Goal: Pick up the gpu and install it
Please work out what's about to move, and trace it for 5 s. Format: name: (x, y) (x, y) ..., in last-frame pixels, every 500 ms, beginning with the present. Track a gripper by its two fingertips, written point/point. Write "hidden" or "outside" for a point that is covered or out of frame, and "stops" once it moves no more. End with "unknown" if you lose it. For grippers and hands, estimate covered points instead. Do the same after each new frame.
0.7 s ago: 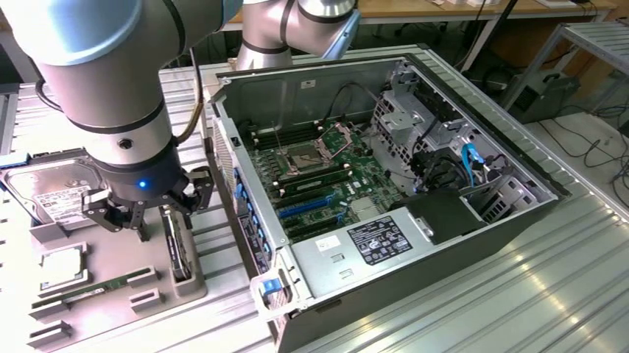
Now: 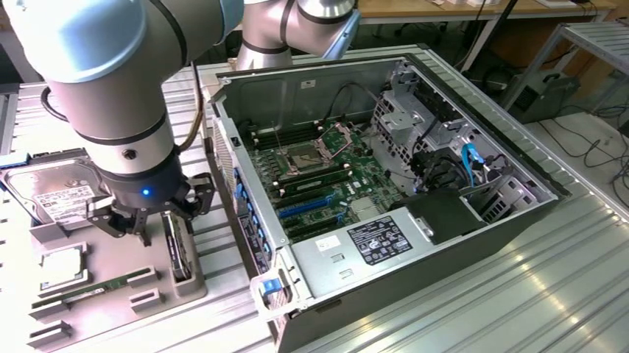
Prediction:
gripper: (189, 230)/(151, 241) (190, 232)/(152, 242) (191, 235)/(154, 245) (189, 237)/(158, 246) (187, 239)/(163, 246) (184, 240)/(170, 244) (184, 240)/(171, 244) (184, 240)/(171, 244) (183, 239)/(170, 243) (182, 234)/(168, 238) (180, 230)/(167, 234)

